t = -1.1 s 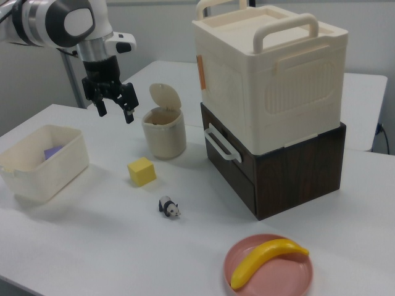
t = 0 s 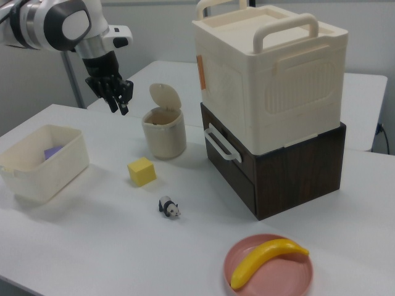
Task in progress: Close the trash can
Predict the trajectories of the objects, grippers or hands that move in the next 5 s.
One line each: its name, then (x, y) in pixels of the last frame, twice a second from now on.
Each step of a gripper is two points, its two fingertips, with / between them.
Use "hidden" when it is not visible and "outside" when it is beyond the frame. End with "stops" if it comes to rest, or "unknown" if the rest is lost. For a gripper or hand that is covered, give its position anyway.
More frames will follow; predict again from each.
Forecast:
cream trash can lid: (165, 97) (165, 97) (165, 97) (165, 97) (165, 97) (165, 97) (165, 97) (164, 101) (163, 110) (162, 116) (162, 116)
gripper: (128, 113)/(116, 111) (128, 107)/(128, 107) (147, 79)/(146, 79) (154, 66)/(153, 66) (160, 66)/(159, 66) (166, 73)/(166, 73) (169, 85)/(169, 85) (167, 88)/(167, 88) (162, 104)/(162, 104) (162, 118)/(162, 118) (163, 105)/(163, 105)

